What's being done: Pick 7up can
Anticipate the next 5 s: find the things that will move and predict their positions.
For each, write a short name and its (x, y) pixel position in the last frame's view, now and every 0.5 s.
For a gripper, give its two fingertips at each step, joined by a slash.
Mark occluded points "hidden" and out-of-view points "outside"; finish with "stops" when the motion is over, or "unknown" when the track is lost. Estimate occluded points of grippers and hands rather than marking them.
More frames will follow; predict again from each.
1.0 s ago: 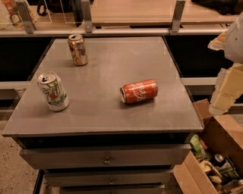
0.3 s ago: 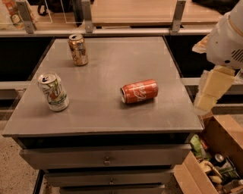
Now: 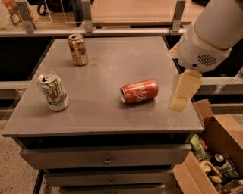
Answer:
robot gripper: (175, 110)/(169, 54) (142, 113)/(138, 60) (131, 114)/(128, 63) (124, 110)/(123, 56) (110, 100)/(109, 47) (88, 99)/(84, 49) (79, 99)/(75, 50) (76, 104)/(70, 56) (69, 110)/(64, 64) (59, 110)/(56, 69) (44, 103)/(47, 74)

